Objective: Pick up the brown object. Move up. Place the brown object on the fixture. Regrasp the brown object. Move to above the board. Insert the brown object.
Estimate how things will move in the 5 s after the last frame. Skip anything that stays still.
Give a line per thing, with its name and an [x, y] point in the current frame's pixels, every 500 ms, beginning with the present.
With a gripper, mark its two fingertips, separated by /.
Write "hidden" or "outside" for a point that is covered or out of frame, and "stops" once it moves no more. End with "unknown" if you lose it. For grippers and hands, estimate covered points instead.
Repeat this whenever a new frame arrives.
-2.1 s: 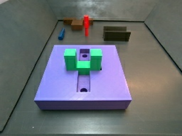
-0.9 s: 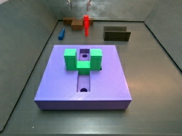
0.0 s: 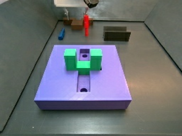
brown T-shaped block: [78, 23] [78, 23] [78, 23] [78, 23] [78, 23] [78, 23] [77, 23] [77, 23] [76, 23] [76, 22] [77, 18]
gripper: [84, 19]/[69, 19] [84, 20]/[69, 20] [83, 21]/[69, 21] [84, 23]/[69, 23] [83, 26]/[69, 25] [83, 26]/[69, 26] [83, 28]/[68, 27] [79, 27]/[72, 27] [78, 27]/[72, 27] [77, 27]/[71, 27] [77, 20]/[70, 20]

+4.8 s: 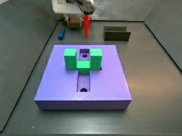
brown T-shaped block: [76, 22] [78, 12] [85, 3] [92, 0] [97, 0] [100, 1] [104, 2] [111, 6] [118, 10] [125, 15] [124, 25]
gripper: [78, 26]/[71, 25] [78, 17]/[71, 17] [87, 4]/[79, 4] outside outside outside outside [116, 0]/[108, 2] [124, 4]/[115, 6] [131, 9]/[122, 11] [131, 20]/[123, 21]

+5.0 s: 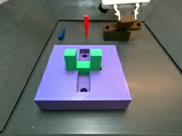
brown T-shaped block: [124, 25] [122, 29] stops
gripper: [131, 20]/[123, 21] [129, 26]/[121, 25] [135, 26]/[117, 25] [145, 13]/[126, 12] [152, 10]/[132, 11] [154, 10]/[134, 11] [153, 8]/[133, 10] [149, 5]/[129, 5] [148, 8]/[127, 7] [139, 19]/[120, 16] [135, 27]/[117, 23]

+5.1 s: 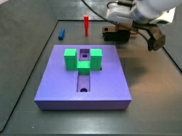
brown T-shaped block: [122, 29] [122, 29] [122, 28] [121, 28] [120, 27] [121, 21] [130, 0] hidden hidden hidden hidden
gripper: [134, 28]/[116, 25] [132, 30]/[115, 27] [127, 29]/[120, 28] [127, 29]/[119, 27] [127, 27]/[119, 26] [127, 20]/[119, 19] outside outside outside outside outside

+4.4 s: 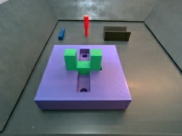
brown T-shaped block: hidden hidden [100, 0] [98, 11] [94, 23] [93, 28] [90, 31] [85, 41] [82, 53] [81, 59] [81, 63]
gripper: outside outside outside outside [100, 11]/[89, 6] [95, 19]/[88, 14] [90, 21]/[87, 16] [84, 30]/[85, 23] [81, 41]/[83, 33] [80, 48]/[82, 40] [80, 52]/[82, 45]

